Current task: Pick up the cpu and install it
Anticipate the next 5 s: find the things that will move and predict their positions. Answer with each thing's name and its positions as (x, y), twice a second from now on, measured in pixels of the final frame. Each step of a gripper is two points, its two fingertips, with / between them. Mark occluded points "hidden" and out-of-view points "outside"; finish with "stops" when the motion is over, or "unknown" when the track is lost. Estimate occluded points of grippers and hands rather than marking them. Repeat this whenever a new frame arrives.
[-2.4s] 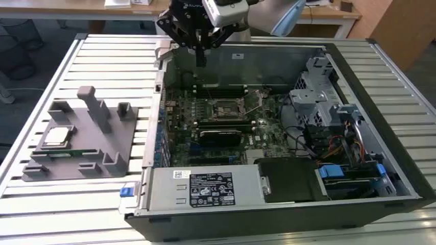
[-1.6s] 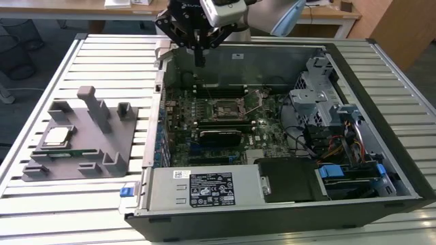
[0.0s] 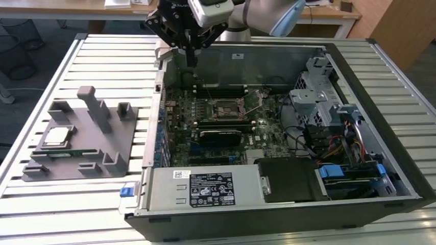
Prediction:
gripper: (192, 70)/(192, 70) (190, 70)/(189, 70) (187, 70)/(186, 70) (184, 70)/(183, 70) (180, 71)/(179, 70) (176, 71)/(176, 71) (173, 71)/(173, 71) (169, 71)/(168, 71) (162, 71)/(162, 71) (155, 72)/(154, 72) (147, 72)/(147, 72)

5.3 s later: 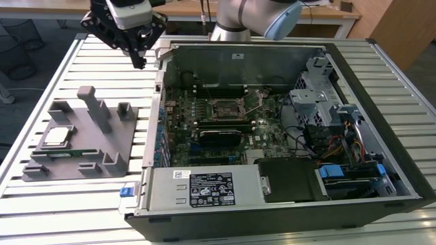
gripper: (143, 72)/(142, 72) (134, 72)/(134, 72) (126, 72)/(126, 72) (119, 73)/(118, 73) (111, 73)/(111, 73) (103, 73)/(103, 73) (97, 74)/(97, 74) (91, 74)/(90, 74) (81, 76)/(81, 76) (71, 79)/(71, 79) (60, 81)/(59, 81)

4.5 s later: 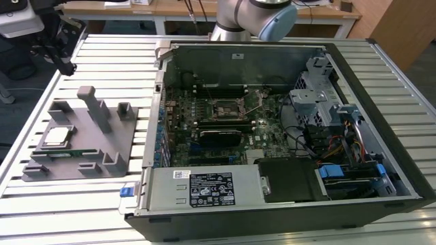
gripper: (71, 79)/(71, 79) (60, 81)/(59, 81) (48, 81)/(48, 81) (37, 82)/(37, 82) (28, 83)/(28, 83) (19, 83)/(19, 83) (13, 84)/(12, 84) (12, 85)/(11, 85) (14, 88)/(14, 88) (16, 91)/(16, 91) (17, 95)/(17, 95)

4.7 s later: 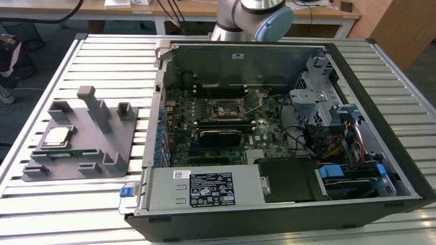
gripper: (16, 92)/(16, 92) (20, 97)/(15, 97) (27, 100)/(13, 101) (34, 103)/(10, 104) (38, 106)/(11, 106) (40, 108)/(13, 109) (42, 111)/(16, 112) (44, 113)/(19, 114) (47, 116)/(21, 117) (49, 119)/(24, 119) (51, 121)/(26, 122)

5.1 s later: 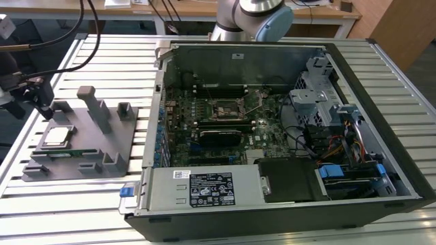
gripper: (51, 122)/(27, 122) (53, 124)/(29, 125) (55, 127)/(32, 128) (58, 130)/(34, 130) (60, 132)/(37, 132) (61, 133)/(38, 134) (63, 135)/(40, 135) (65, 134)/(43, 135) (67, 136)/(45, 137) (70, 138)/(45, 139) (71, 140)/(47, 140)

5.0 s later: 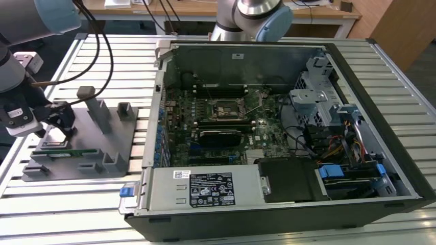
silver square CPU: (57, 135) (57, 135) (57, 135) (57, 135) (57, 135) (57, 135) (55, 134) (52, 130) (49, 126) (45, 122) (41, 118)
gripper: (71, 140)/(47, 140) (72, 140)/(48, 141) (71, 141)/(48, 141) (70, 141)/(49, 142) (70, 141)/(49, 142) (70, 141)/(50, 142) (68, 141)/(50, 141) (66, 137)/(47, 138) (63, 134)/(43, 134) (58, 129)/(39, 129) (56, 126)/(35, 126)

